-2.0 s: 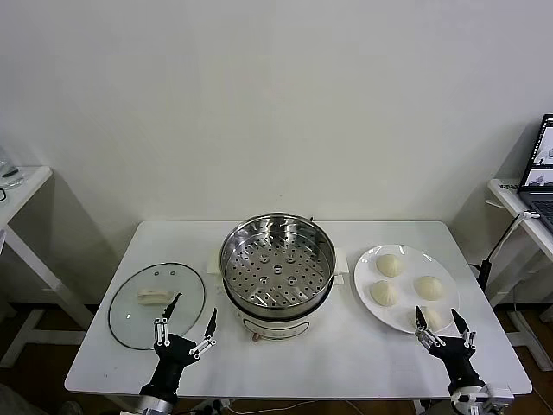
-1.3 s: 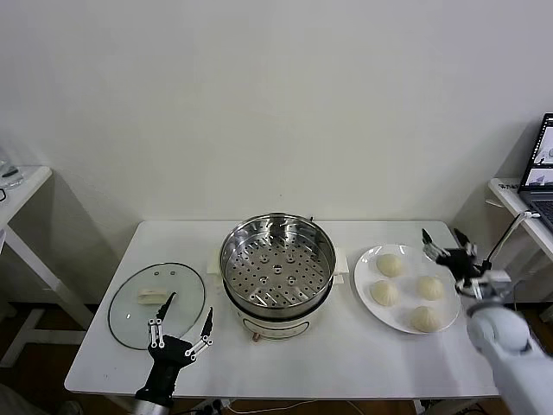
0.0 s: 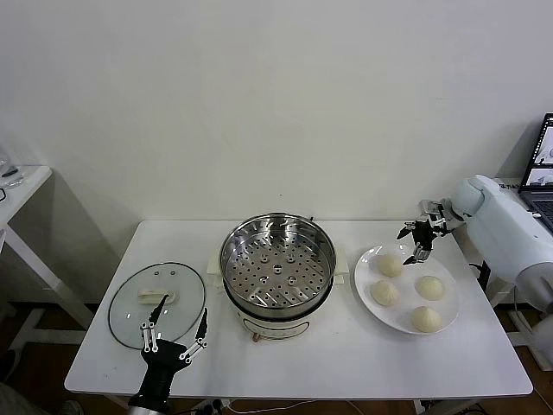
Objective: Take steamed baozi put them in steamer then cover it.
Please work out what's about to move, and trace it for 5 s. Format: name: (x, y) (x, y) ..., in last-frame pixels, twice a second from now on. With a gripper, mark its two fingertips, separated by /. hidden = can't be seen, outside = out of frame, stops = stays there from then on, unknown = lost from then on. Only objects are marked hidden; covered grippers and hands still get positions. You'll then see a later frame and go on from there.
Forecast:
white baozi: (390, 265) (390, 265) (390, 265) (389, 260) (374, 234) (333, 210) (293, 218) (282, 233) (275, 242) stops
robot's left gripper: (165, 295)/(206, 309) (165, 296)/(206, 309) (163, 295)/(205, 308) (161, 294)/(203, 306) (163, 291)/(205, 305) (161, 291)/(204, 304) (158, 287)/(202, 300) (155, 284)/(200, 297) (154, 284)/(199, 296) (151, 282)/(196, 294) (157, 280)/(202, 293)
robot's right gripper: (400, 242)/(407, 268) (393, 248)/(401, 273) (390, 253)/(399, 278) (392, 251)/(398, 271) (363, 209)/(378, 230) (304, 199)/(328, 212) (277, 225)/(303, 231) (269, 236)/(294, 241) (264, 243)/(294, 247) (276, 226)/(306, 239) (363, 215)/(382, 241)

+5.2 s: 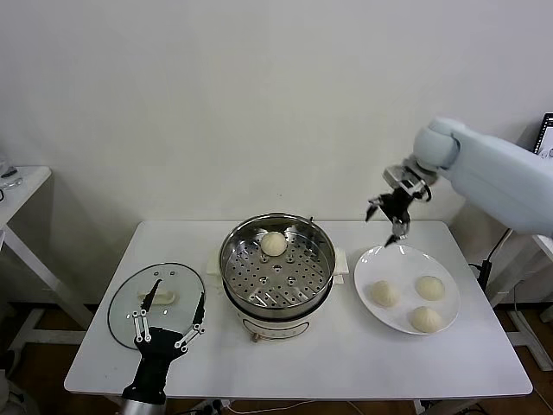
white baozi: (385, 293) (385, 293) (385, 293) (384, 284) (376, 253) (323, 245) (271, 252) (255, 267) stops
robot's left gripper: (157, 280)/(202, 293) (155, 281)/(201, 293) (153, 282)/(198, 294) (151, 280)/(197, 293) (156, 275)/(202, 289) (155, 273)/(202, 286) (153, 270)/(201, 282) stops
robot's right gripper: (379, 234)/(395, 261) (387, 268)/(398, 295) (382, 279)/(392, 306) (385, 281)/(392, 299) (365, 233)/(375, 253) (300, 228)/(313, 250) (265, 248)/(277, 269) (253, 260)/(264, 281) (246, 255)/(260, 282) (283, 233)/(300, 261) (383, 246)/(403, 274)

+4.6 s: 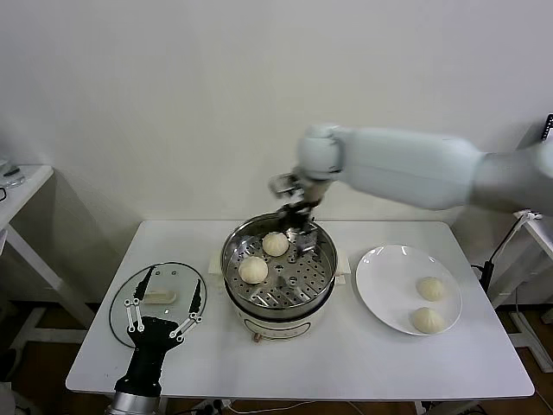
white baozi: (426, 319) (426, 319) (426, 319) (426, 319) (425, 319) (406, 281) (354, 246) (307, 253) (291, 273) (287, 286) (285, 291)
robot's right gripper: (305, 229)/(323, 256) (393, 255)/(413, 283) (418, 292)/(439, 320) (423, 306)/(444, 333) (422, 309)/(439, 332) (405, 271)/(424, 292) (333, 225)/(359, 239) (287, 254)/(315, 257) (279, 283)/(306, 281) (272, 293)/(302, 288) (276, 266)/(311, 265)

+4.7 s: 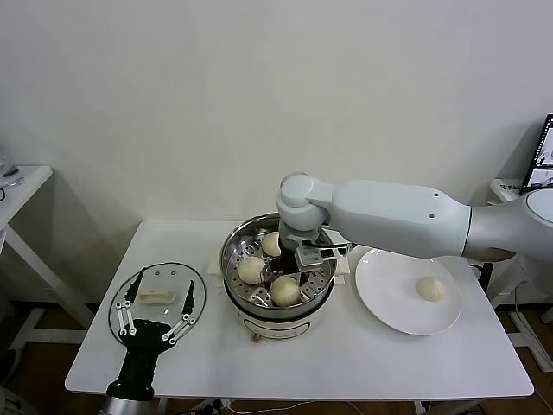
white baozi: (430, 288) (430, 288) (430, 288) (430, 288) (430, 288) (430, 288) (431, 271) (372, 221) (316, 233) (306, 250) (302, 257)
robot's right gripper: (270, 289)/(305, 284) (298, 237)/(332, 247) (400, 210)/(418, 237) (435, 252)/(447, 279) (433, 271)/(444, 298) (431, 279)/(440, 301) (428, 257)/(438, 278) (362, 212)/(374, 234) (311, 226)/(325, 247) (302, 244)/(316, 263) (302, 245)/(318, 266)

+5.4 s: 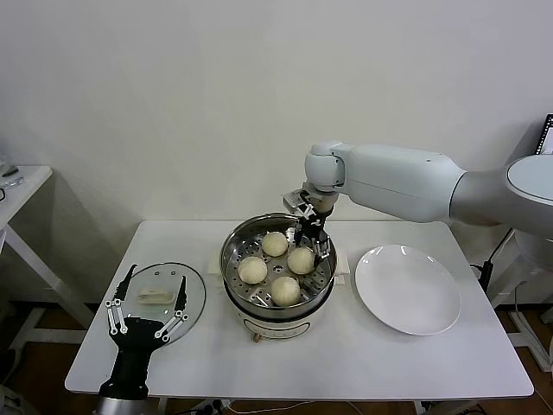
glass lid with white handle: (157, 305) (157, 305) (157, 305) (157, 305) (157, 305) (157, 305) (157, 305) (157, 305) (157, 305) (152, 298) (140, 280)
robot's left gripper: (131, 266)/(183, 277) (129, 263)/(181, 274) (107, 245)/(160, 255) (110, 235)/(157, 249) (122, 251)/(154, 268) (135, 276)/(152, 295) (143, 290)/(156, 309) (145, 281)/(157, 299) (148, 270)/(160, 289) (150, 272)/(157, 284) (152, 279)/(153, 282)
robot's right gripper: (301, 244)/(319, 267) (300, 238)/(319, 263) (276, 176)/(278, 211) (351, 132)/(321, 156) (422, 200)/(386, 206) (432, 247)/(396, 247) (427, 265)/(391, 264) (423, 272)/(388, 272) stops

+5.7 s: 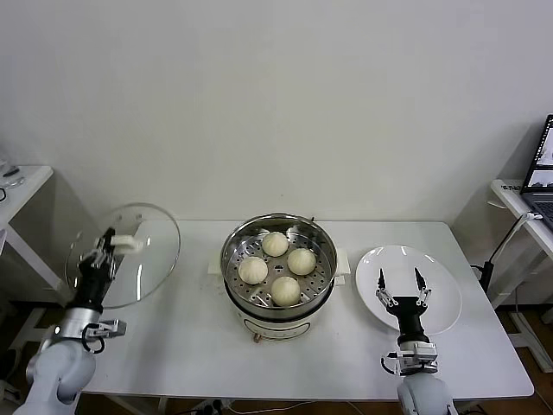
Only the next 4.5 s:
glass lid with white handle: (123, 255) (180, 224) (245, 246) (271, 253) (277, 255) (280, 257) stops
robot's left gripper: (111, 228)/(114, 231) (157, 190)/(161, 193) (229, 209)/(232, 213) (261, 217)/(263, 221) (273, 219)/(274, 223) (277, 222)/(277, 226) (276, 226)/(276, 229) (275, 226)/(275, 230) (274, 218)/(275, 235) (272, 222)/(275, 246)
robot's right gripper: (418, 270)/(383, 270) (422, 269)/(386, 269) (423, 270)/(388, 270) (424, 267)/(389, 267) (425, 267)/(389, 267) (425, 267)/(390, 267) (426, 266)/(390, 266) (426, 265)/(390, 265) (426, 265)/(391, 265) (428, 259)/(393, 259)

